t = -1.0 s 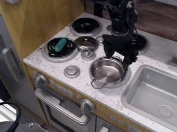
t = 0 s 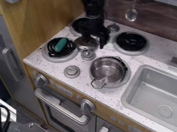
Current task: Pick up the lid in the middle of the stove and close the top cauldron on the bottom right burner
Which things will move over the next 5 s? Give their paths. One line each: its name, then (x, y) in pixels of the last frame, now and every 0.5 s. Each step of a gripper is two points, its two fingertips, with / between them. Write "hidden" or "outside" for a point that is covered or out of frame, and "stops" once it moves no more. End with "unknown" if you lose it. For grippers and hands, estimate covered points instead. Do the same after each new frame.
round steel lid: (86, 43) (86, 43) (86, 43) (86, 43) (92, 46) (99, 49) (106, 52) (111, 63) (113, 71) (113, 67) (116, 62)
steel pot with wire handles: (107, 72) (107, 72) (107, 72) (107, 72) (107, 72) (107, 72) (107, 72) (107, 72) (108, 72) (111, 69) (114, 65)
black robot gripper: (86, 42)/(101, 48) (82, 41)/(96, 45) (82, 41)/(93, 44) (82, 40)/(93, 43) (88, 43)/(97, 45) (96, 47)/(104, 49) (103, 50)/(110, 52) (108, 61)/(114, 63) (109, 69)/(115, 71) (109, 65)/(115, 67) (108, 59)/(117, 63)

